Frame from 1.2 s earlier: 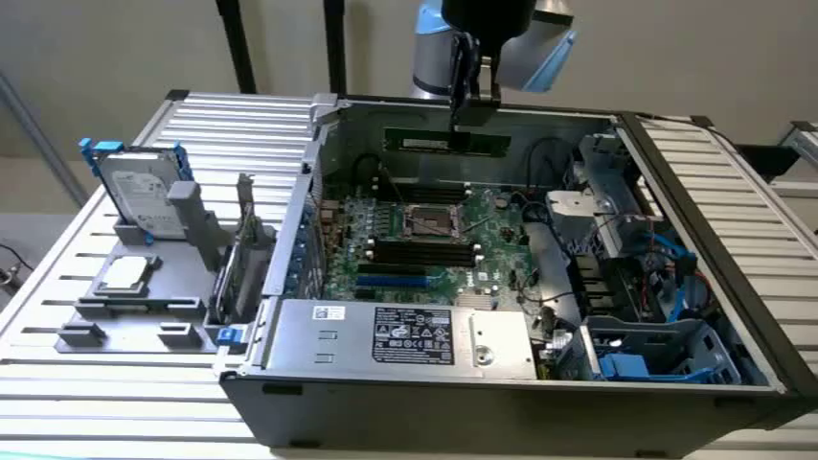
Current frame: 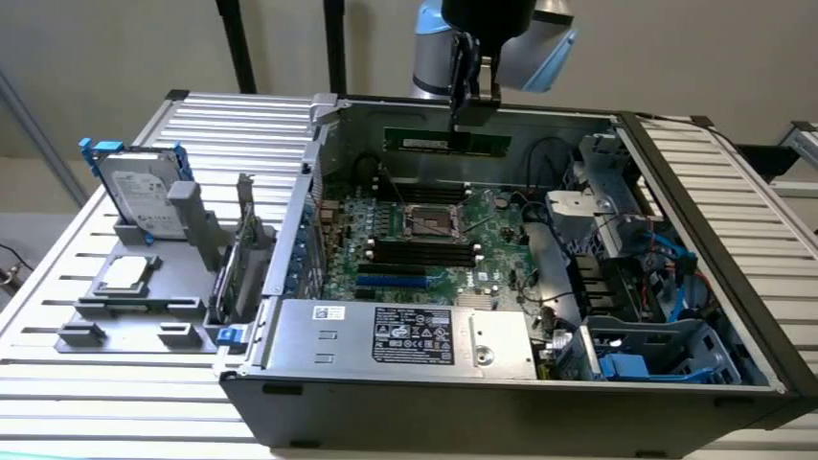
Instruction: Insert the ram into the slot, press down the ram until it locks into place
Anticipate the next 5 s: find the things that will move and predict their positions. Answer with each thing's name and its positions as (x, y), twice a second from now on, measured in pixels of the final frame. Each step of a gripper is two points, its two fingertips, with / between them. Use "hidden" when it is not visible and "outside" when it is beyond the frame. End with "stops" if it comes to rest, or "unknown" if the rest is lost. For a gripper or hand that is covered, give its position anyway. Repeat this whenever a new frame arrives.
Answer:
green RAM stick: (446, 143) (443, 148) (440, 154) (437, 159) (435, 165) (434, 172) (433, 181) (432, 192) (431, 199) (431, 207) (430, 213)
gripper: (458, 137)/(459, 139) (458, 140)/(458, 141) (453, 146)/(454, 148) (448, 153)/(448, 154) (446, 159)/(446, 161) (444, 166)/(444, 168) (443, 174)/(443, 176) (442, 184)/(442, 185) (441, 192)/(441, 194) (439, 199)/(440, 201) (438, 205)/(438, 206)

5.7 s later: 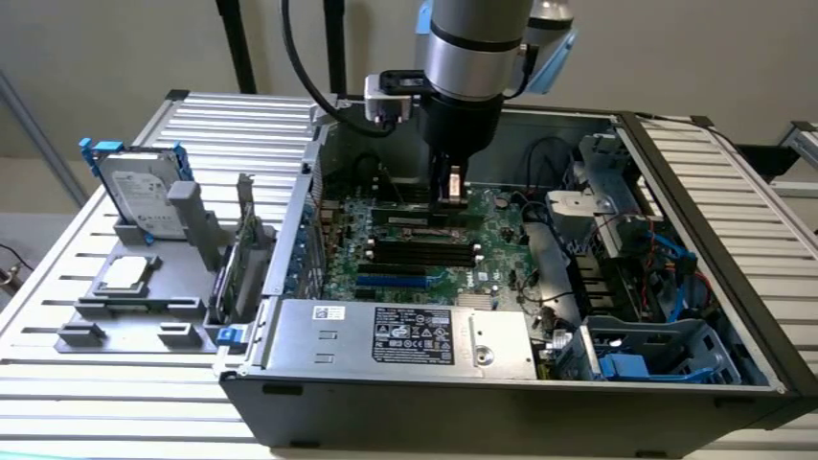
green RAM stick: (427, 221) (426, 226) (425, 232) (424, 236) (423, 239) (423, 241) stops
gripper: (434, 212)/(434, 214) (433, 217)/(433, 219) (432, 222)/(432, 224) (430, 225)/(431, 227) (429, 229)/(429, 231) (428, 233)/(428, 235) stops

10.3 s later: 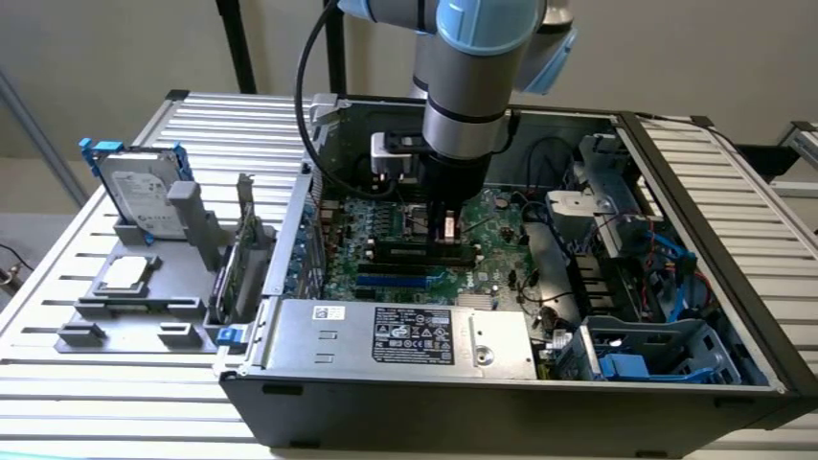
gripper: (429, 245)/(429, 247) (429, 240)/(430, 250) (431, 231)/(432, 241) (430, 227)/(431, 236) (430, 231)/(430, 232) stops

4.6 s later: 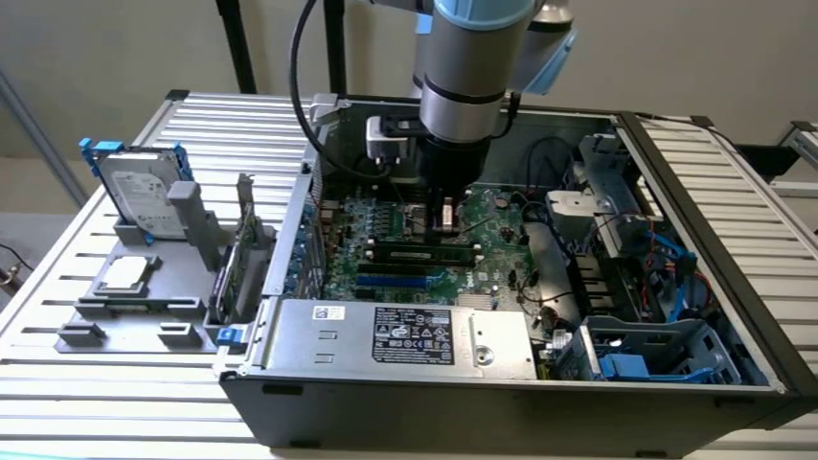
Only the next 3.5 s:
gripper: (428, 235)/(428, 236) (427, 236)/(427, 236) (427, 236)/(427, 236) (426, 238)/(426, 238) (426, 240)/(426, 240) (425, 240)/(425, 240) (428, 228)/(428, 229) (430, 218)/(431, 218)

